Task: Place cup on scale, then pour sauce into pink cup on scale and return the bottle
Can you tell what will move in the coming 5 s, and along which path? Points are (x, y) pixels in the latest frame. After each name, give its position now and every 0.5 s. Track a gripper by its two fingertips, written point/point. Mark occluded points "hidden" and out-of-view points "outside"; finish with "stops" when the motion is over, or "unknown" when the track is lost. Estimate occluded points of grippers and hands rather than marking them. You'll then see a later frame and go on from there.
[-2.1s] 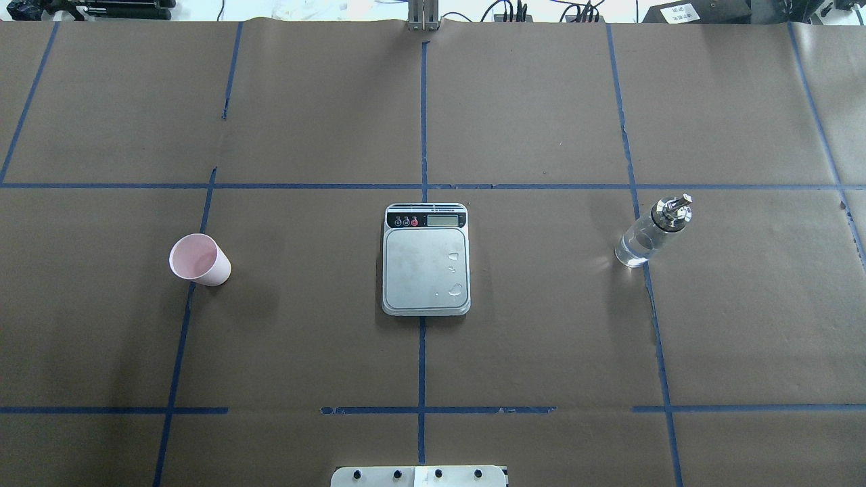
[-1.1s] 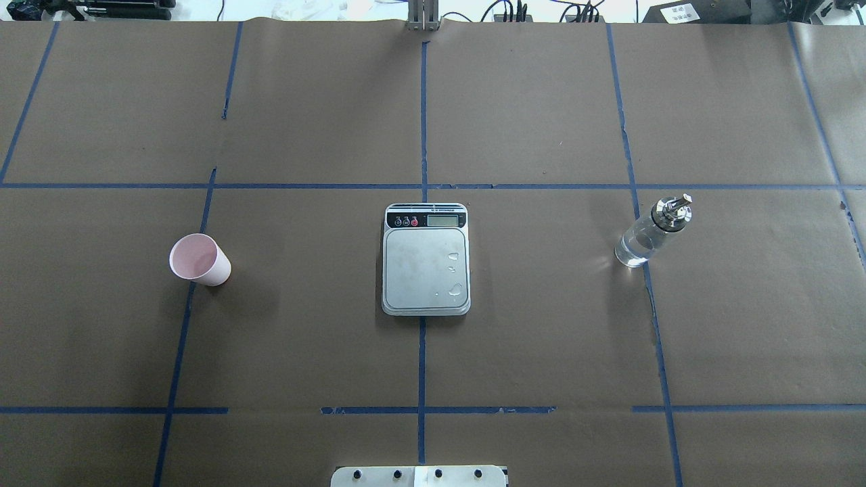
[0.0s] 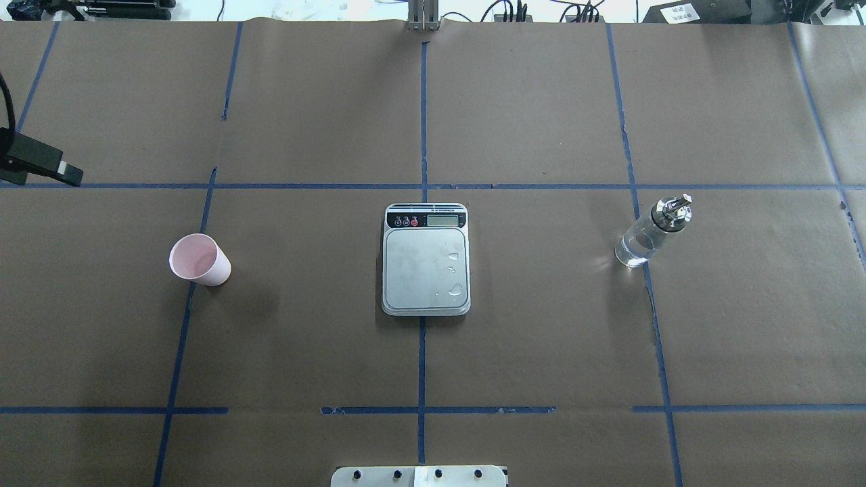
pink cup: (200, 260) (200, 260) (200, 260) (200, 260) (200, 260) (200, 260) (200, 260) (212, 256) (223, 251) (293, 227) (374, 227)
robot's left gripper: (26, 176)/(77, 178) (104, 216)/(160, 213) (129, 243)/(185, 236) (137, 249)/(190, 243) (143, 258)/(196, 253) (145, 264)/(198, 260) (161, 269)/(195, 267) (180, 269)/(183, 269) (191, 263)/(193, 262) (268, 228)/(270, 228) (353, 235)/(355, 234)

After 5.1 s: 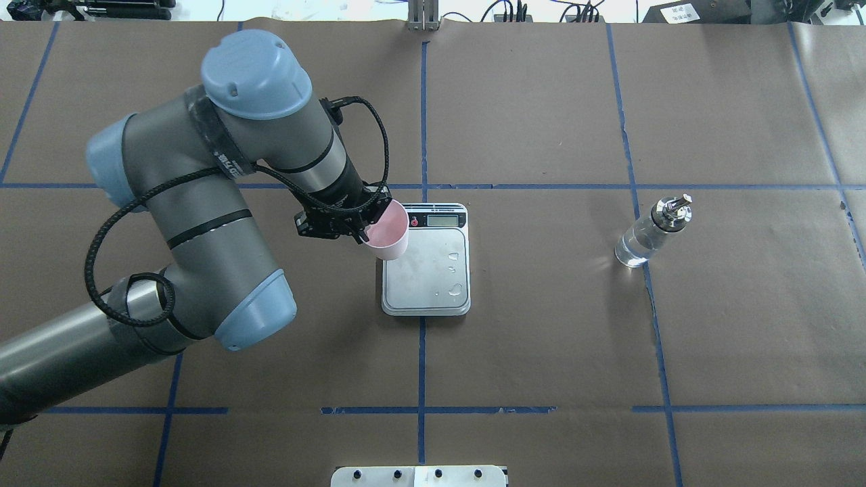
pink cup: (386, 230) (420, 251) (425, 258) stops
robot's left gripper: (362, 238)/(364, 238) (399, 260)/(401, 260) (403, 266)/(405, 266) (394, 269)/(414, 261) (365, 265)/(420, 245) (303, 239)/(363, 224) (209, 208)/(271, 206) (125, 184)/(186, 194) (50, 172)/(110, 194) outside/(46, 197) outside
robot's right gripper: outside outside outside outside outside (841, 205)/outside (755, 242)/(822, 250) (717, 272)/(779, 277) (689, 280)/(745, 279) (663, 289)/(718, 285) (653, 282)/(705, 276)

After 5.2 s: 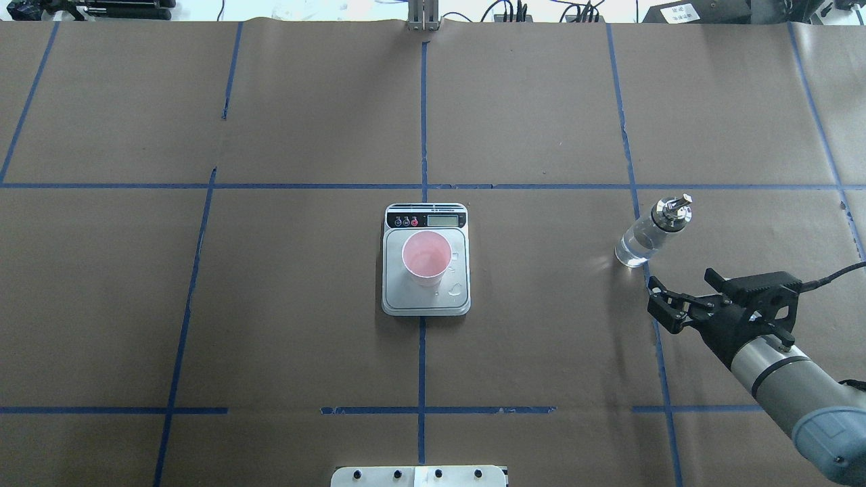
clear glass bottle with metal spout: (652, 231) (652, 231) (652, 231) (650, 230) (647, 228) (639, 220) (619, 198) (602, 183) (585, 183) (561, 184) (543, 190)
robot's right gripper: (651, 279)/(703, 272) (636, 274)/(687, 267) (627, 262)/(678, 254) (624, 239)/(675, 231) (620, 230)/(670, 223) (612, 219)/(648, 214) (586, 194)/(621, 188) (571, 186)/(609, 175) (559, 184)/(596, 165) (560, 185)/(591, 160) (532, 189)/(558, 163)

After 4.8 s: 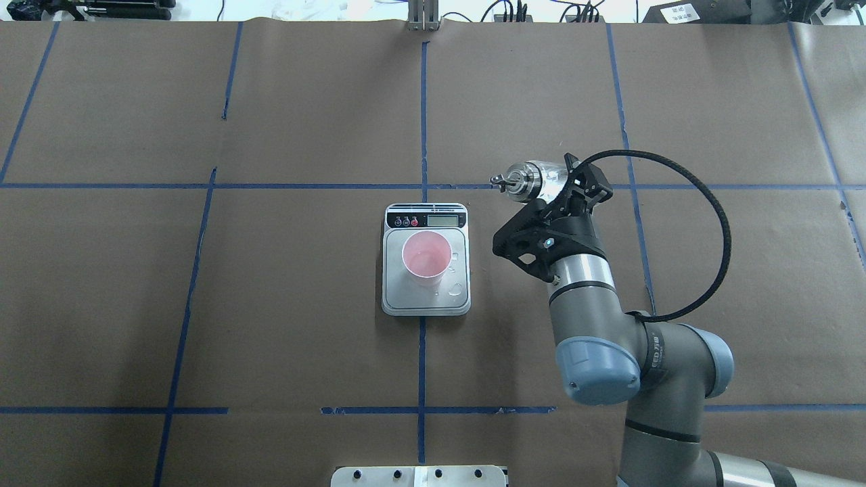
clear glass bottle with metal spout: (544, 184) (543, 199) (540, 195) (534, 193) (530, 193) (529, 194) (527, 198) (523, 205) (518, 212) (514, 217) (523, 220)
robot's right gripper: (541, 184)/(569, 158) (534, 197)/(553, 171) (539, 190)/(548, 164) (534, 189)/(538, 165) (531, 188)/(532, 165) (530, 189)/(531, 166) (528, 191)/(530, 168) (522, 199)/(528, 176) (516, 204)/(527, 181) (504, 211)/(530, 189) (507, 213)/(543, 196)

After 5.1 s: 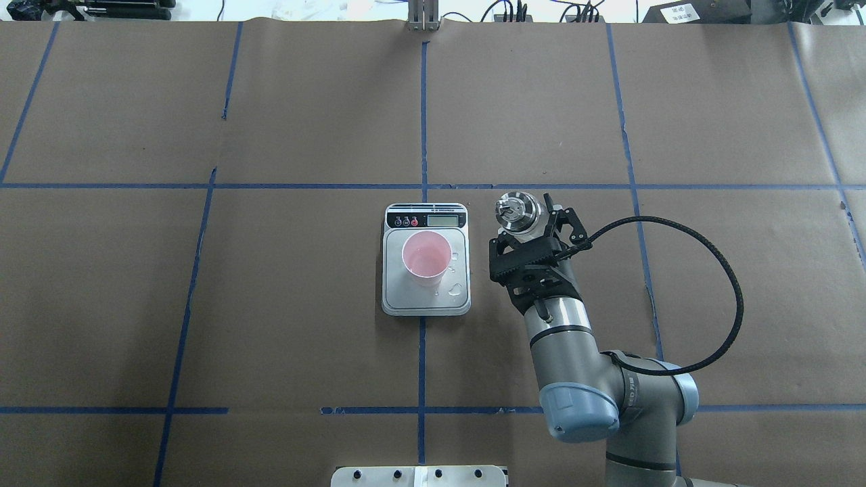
clear glass bottle with metal spout: (525, 221) (585, 208) (637, 208) (664, 218) (675, 225) (671, 225) (669, 225) (668, 225) stops
robot's right gripper: (509, 211)/(545, 196) (553, 206)/(592, 198) (603, 202)/(641, 202) (639, 209)/(674, 210) (649, 214)/(685, 214) (642, 213)/(677, 211) (641, 214)/(677, 213) stops

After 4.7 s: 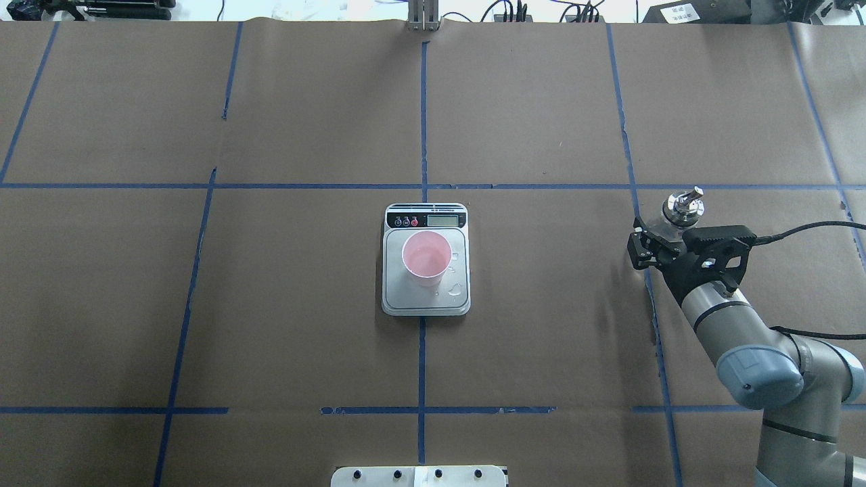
robot's right gripper: (637, 219)/(673, 217) (636, 220)/(674, 217) (631, 223)/(682, 220) (624, 240)/(674, 235) (651, 261)/(703, 254) (670, 285)/(724, 275) (681, 282)/(741, 269) (695, 261)/(761, 248) (734, 228)/(801, 211) (815, 181)/outside outside

